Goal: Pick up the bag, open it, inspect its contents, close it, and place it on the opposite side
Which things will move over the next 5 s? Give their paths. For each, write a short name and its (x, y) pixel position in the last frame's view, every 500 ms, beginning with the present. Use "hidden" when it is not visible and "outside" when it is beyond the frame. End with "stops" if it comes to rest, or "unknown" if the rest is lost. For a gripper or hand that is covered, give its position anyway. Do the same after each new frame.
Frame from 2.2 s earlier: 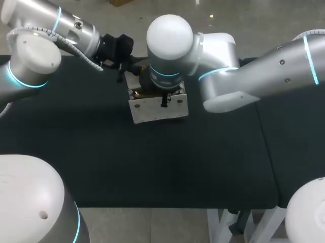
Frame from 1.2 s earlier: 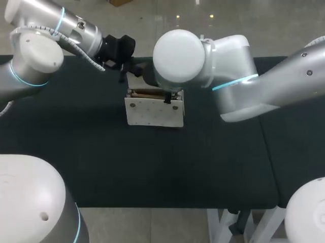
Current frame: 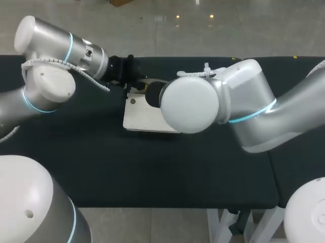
white handbag: (153, 107) (153, 108) (152, 112) (152, 113) (152, 114) (152, 114) (152, 114) (153, 115) stops
robot's left gripper: (148, 84) (148, 83) (148, 89) (150, 91) (150, 91) (149, 92) (151, 92) (152, 95) (149, 98) (144, 94) (144, 103)
robot's right gripper: (174, 95) (173, 95) (166, 118) (164, 128) (168, 128) stops

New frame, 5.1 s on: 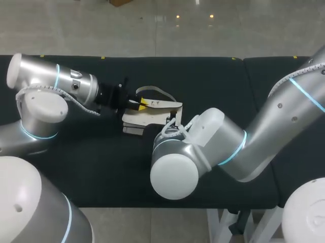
robot's left gripper: (144, 104) (142, 110) (142, 109) (144, 109) (143, 111) (144, 111) (146, 108) (145, 109) (144, 102) (140, 98) (130, 99)
robot's right gripper: (170, 126) (170, 126) (170, 126) (170, 126) (169, 126) (170, 126) (170, 126) (170, 127) (169, 126) (174, 118) (183, 104)

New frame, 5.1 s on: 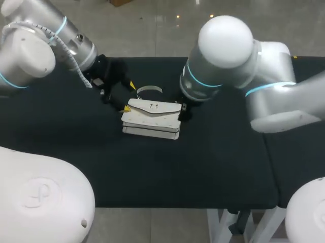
robot's left gripper: (129, 98) (133, 95) (131, 95) (126, 99) (123, 100) (121, 105) (121, 102) (128, 103) (131, 104) (131, 106) (131, 108)
robot's right gripper: (185, 103) (189, 99) (195, 90) (197, 95) (197, 98) (196, 101) (188, 102) (186, 108) (183, 110) (179, 114) (178, 116)

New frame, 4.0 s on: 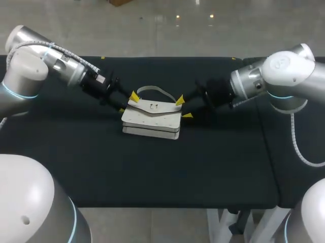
white handbag: (152, 117) (153, 118) (153, 118) (153, 118) (153, 118) (153, 118) (153, 118) (153, 118) (153, 118) (142, 114) (120, 103)
robot's left gripper: (131, 104) (131, 106) (131, 108) (130, 109) (129, 108) (126, 114) (126, 115) (126, 112) (126, 113) (115, 106) (93, 94)
robot's right gripper: (183, 110) (179, 114) (178, 116) (178, 117) (183, 115) (196, 112) (205, 110) (208, 108) (209, 107) (223, 96) (240, 87)

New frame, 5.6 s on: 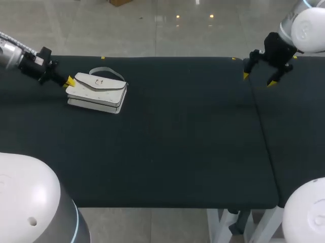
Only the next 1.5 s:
white handbag: (97, 91) (81, 83) (67, 78) (59, 75)
robot's left gripper: (71, 83) (55, 76) (40, 74) (34, 71)

